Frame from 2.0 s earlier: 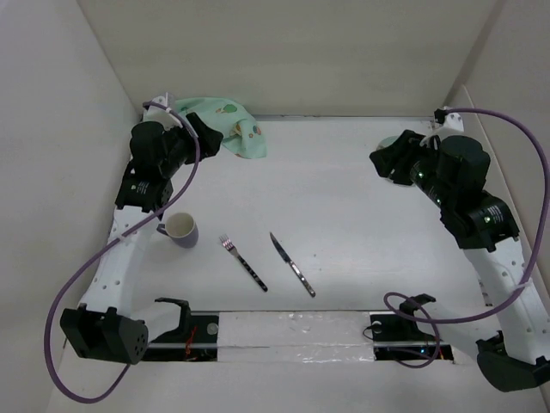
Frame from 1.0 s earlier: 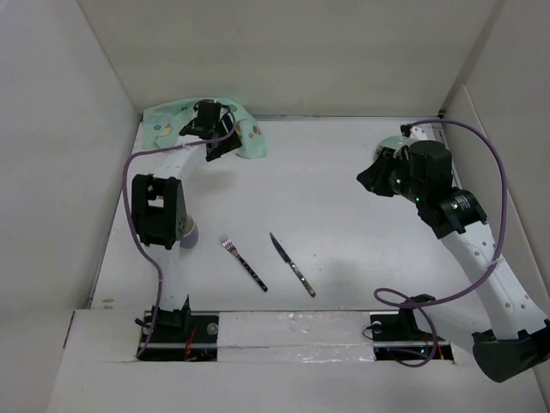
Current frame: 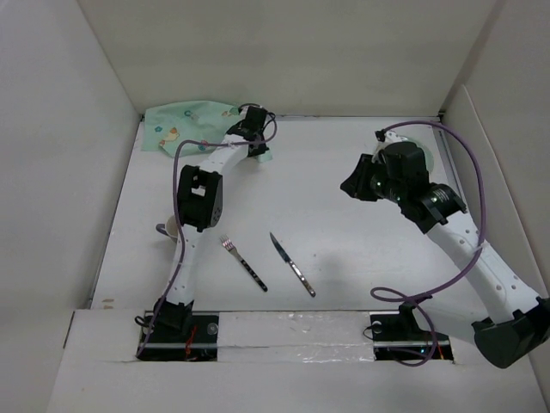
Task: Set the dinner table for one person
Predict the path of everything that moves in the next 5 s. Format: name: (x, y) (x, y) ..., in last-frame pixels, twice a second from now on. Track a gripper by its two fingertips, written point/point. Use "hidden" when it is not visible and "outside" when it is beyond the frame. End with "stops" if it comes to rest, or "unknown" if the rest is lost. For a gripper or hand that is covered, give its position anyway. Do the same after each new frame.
green cartoon placemat: (205, 129) (255, 156) (271, 181) (277, 189) (278, 189) (278, 189) (278, 189) (278, 189) (278, 189) (278, 188) (283, 181)
robot's left gripper: (259, 152)/(261, 151) (293, 69)/(295, 69) (237, 120)/(238, 119) (234, 108)/(246, 100) (262, 145)/(266, 145) (275, 175)/(288, 179) (280, 166)/(293, 170) (282, 170)/(290, 173) (287, 171)/(292, 173) (280, 159)/(282, 160) (266, 128)/(268, 128)
robot's right gripper: (341, 185)/(344, 186) (336, 172)/(355, 175) (337, 171)/(358, 175) (334, 202)/(346, 205) (327, 208)/(336, 211) (324, 209)/(330, 212) (322, 210)/(330, 214) (323, 208)/(332, 212) (323, 208)/(333, 212) (325, 209)/(333, 213) (325, 216)/(325, 216)

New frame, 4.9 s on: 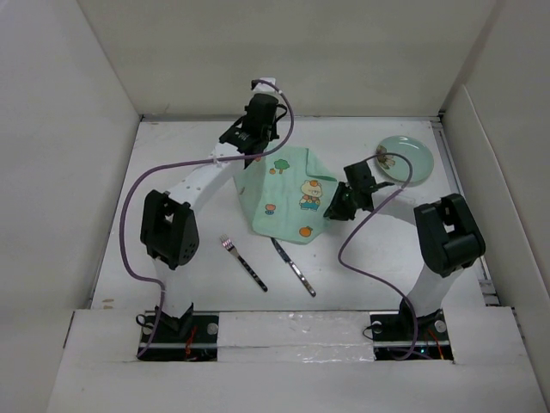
green cartoon placemat: (282, 189) (290, 140) (292, 165) (293, 174) (292, 181) (289, 187) stops
green floral plate: (404, 159) (404, 159) (404, 159) (404, 159) (404, 159) (404, 159) (404, 159) (404, 159) (404, 157) (405, 145) (409, 147)
robot's left gripper: (266, 126)/(268, 126) (223, 89)/(224, 89) (204, 145)/(205, 144) (211, 171)/(212, 170) (208, 188)/(209, 187) (205, 198)/(210, 194) (203, 163)/(209, 160) (218, 155)/(224, 153) (220, 162)/(226, 160) (217, 159)/(222, 157) (221, 144)/(226, 142)
robot's right gripper: (325, 215)/(327, 216) (341, 126)/(341, 126) (358, 164)/(358, 164) (369, 179)/(369, 179) (371, 199)/(371, 199) (371, 198)/(371, 198) (380, 167)/(389, 177) (415, 174)/(418, 189) (413, 173)/(414, 181) (415, 166)/(415, 166) (424, 157)/(424, 157)

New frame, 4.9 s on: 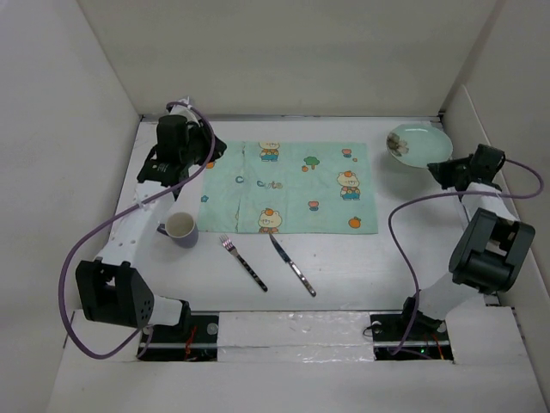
green floral plate: (419, 145) (355, 154) (291, 163) (280, 177) stops
purple mug: (180, 230) (180, 230) (180, 230) (180, 230) (180, 230) (180, 230) (180, 230) (187, 220) (268, 165) (347, 133) (350, 148)
robot's left gripper: (220, 146)/(225, 144) (216, 149)/(226, 146) (209, 164)/(220, 162) (208, 167)/(219, 164) (204, 169)/(214, 166) (187, 157)/(195, 152) (175, 175)/(186, 168) (174, 183)/(185, 176) (169, 168)/(185, 159) (196, 170)/(211, 165) (206, 165)/(220, 161)
robot's right gripper: (428, 164)/(428, 164) (331, 160)/(331, 160) (309, 172)/(309, 172) (302, 188)/(302, 188) (305, 181)/(314, 188) (240, 191)/(243, 191) (190, 218)/(208, 213) (196, 233)/(196, 233) (276, 138)/(276, 138) (363, 143)/(363, 143) (367, 146)/(367, 146)

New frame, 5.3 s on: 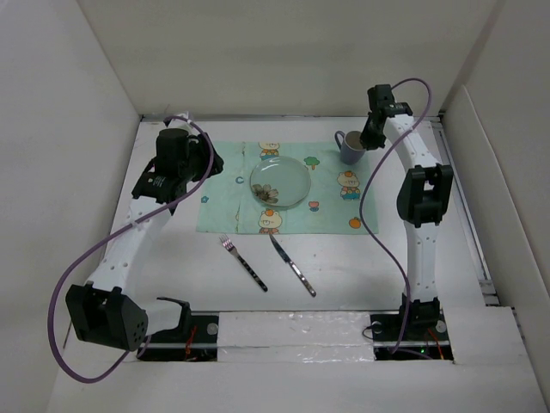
table knife: (292, 264) (292, 264) (292, 264) (291, 266) (290, 260) (318, 195) (327, 183) stops
black-handled fork: (243, 262) (243, 262) (243, 262) (243, 262) (243, 262) (243, 262) (243, 262) (243, 262) (243, 262) (239, 259) (220, 229)
robot's left gripper: (206, 164)/(221, 160) (213, 163)/(217, 162) (210, 176)/(214, 174) (212, 198)/(219, 195) (209, 197)/(216, 194) (210, 197)/(217, 194) (211, 196)/(219, 194) (213, 195)/(218, 193) (207, 189)/(214, 186) (194, 197)/(202, 192) (175, 183)/(185, 178)
robot's right gripper: (367, 148)/(368, 148) (361, 129)/(373, 135) (310, 224)/(320, 223) (297, 278)/(310, 271) (292, 284)/(292, 284) (320, 188)/(320, 188) (329, 194)/(329, 194) (324, 193)/(333, 193) (256, 260)/(267, 253) (250, 277)/(252, 275) (221, 230)/(221, 230)

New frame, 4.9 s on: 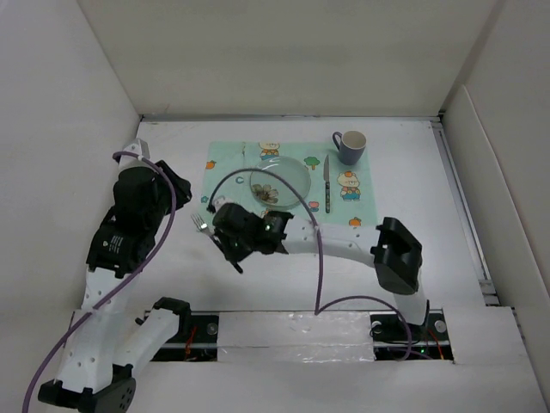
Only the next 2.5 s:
black-handled fork: (217, 243) (235, 160) (237, 179) (236, 188) stops
robot's left gripper: (178, 186)/(187, 182) (181, 190)/(190, 186) (190, 196)/(199, 193) (191, 196)/(201, 193) (198, 176)/(211, 172) (192, 148)/(207, 140)
robot's right gripper: (229, 252)/(229, 252) (236, 174)/(237, 174) (240, 193)/(240, 193) (230, 198)/(240, 199) (260, 164)/(260, 164) (423, 155)/(445, 170)

